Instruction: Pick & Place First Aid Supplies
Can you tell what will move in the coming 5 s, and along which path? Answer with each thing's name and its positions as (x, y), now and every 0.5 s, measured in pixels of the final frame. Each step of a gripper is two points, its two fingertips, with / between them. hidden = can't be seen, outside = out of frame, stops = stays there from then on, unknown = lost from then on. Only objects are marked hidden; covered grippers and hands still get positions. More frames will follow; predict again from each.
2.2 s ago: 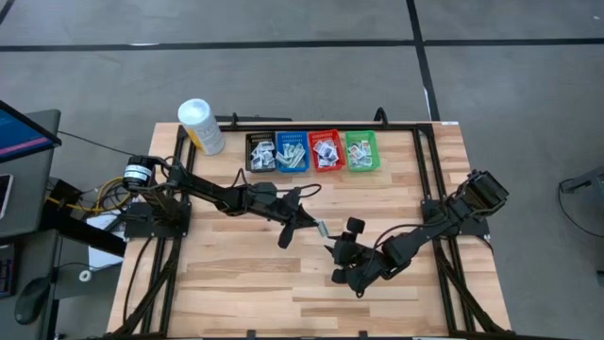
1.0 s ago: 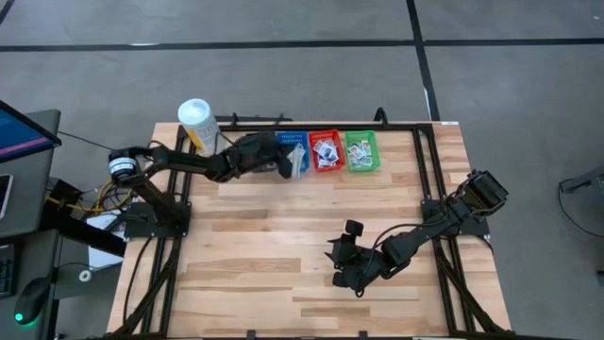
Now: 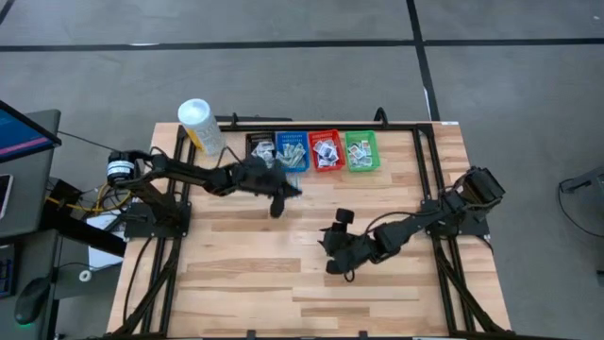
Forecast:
wrapped bandage strip: (294, 186) (294, 186) (294, 186) (294, 186) (295, 186) (297, 187) (299, 191) (301, 194) (297, 175) (290, 150) (290, 144)
robot's left gripper: (302, 190)/(302, 190) (296, 206)/(296, 207) (290, 196)/(291, 205) (293, 190)/(294, 198) (293, 191)/(294, 199) (294, 198)/(294, 201) (295, 213)/(295, 213) (300, 214)/(300, 214) (297, 187)/(297, 187) (291, 157)/(291, 157) (292, 153)/(292, 154)

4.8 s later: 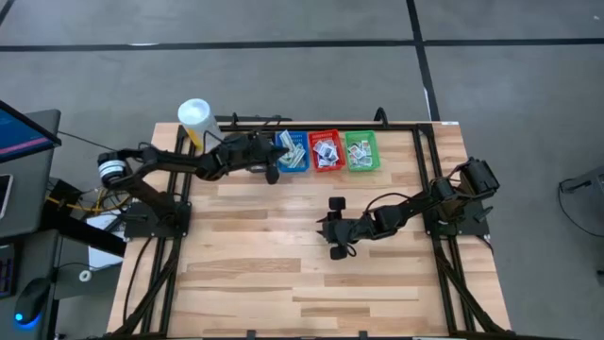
wrapped bandage strip: (287, 143) (294, 146) (295, 151) stops
robot's left gripper: (289, 150)/(289, 150) (296, 153)/(296, 154) (295, 154)/(296, 155) (295, 153)/(296, 157) (292, 173)/(293, 178) (270, 203)/(270, 208) (250, 202)/(249, 208) (231, 210)/(228, 215) (210, 217)/(206, 223) (219, 198)/(216, 204) (234, 181)/(234, 185)

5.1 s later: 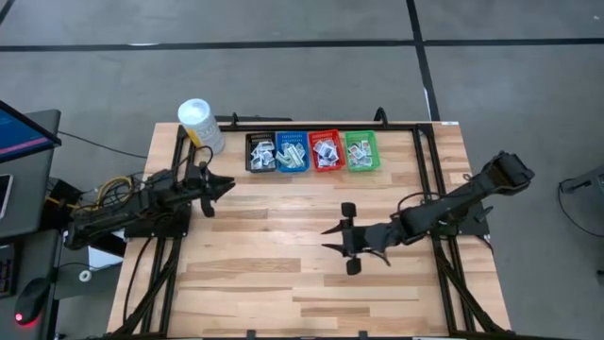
robot's right gripper: (322, 243)/(322, 234) (351, 242)/(349, 232) (376, 216)/(375, 206) (375, 204)/(376, 195) (372, 193)/(374, 185) (370, 188)/(373, 181) stops

